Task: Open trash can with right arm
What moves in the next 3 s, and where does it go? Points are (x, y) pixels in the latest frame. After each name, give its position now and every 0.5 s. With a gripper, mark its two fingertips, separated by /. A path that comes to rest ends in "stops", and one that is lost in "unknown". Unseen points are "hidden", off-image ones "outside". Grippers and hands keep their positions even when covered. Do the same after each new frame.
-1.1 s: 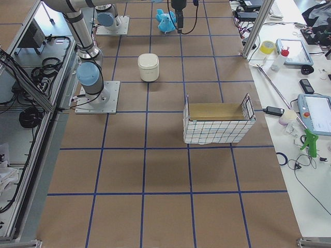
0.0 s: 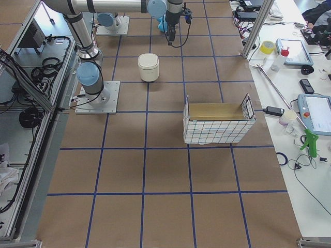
cream trash can lid: (148, 60) (148, 60) (148, 60) (148, 59) (147, 55) (146, 51) (146, 51)
black robot gripper: (170, 45)/(170, 44) (158, 55)/(158, 54) (150, 62)/(150, 61) (150, 62)/(150, 61) (159, 52)/(159, 51) (169, 40)/(169, 39) (176, 32)/(176, 31)

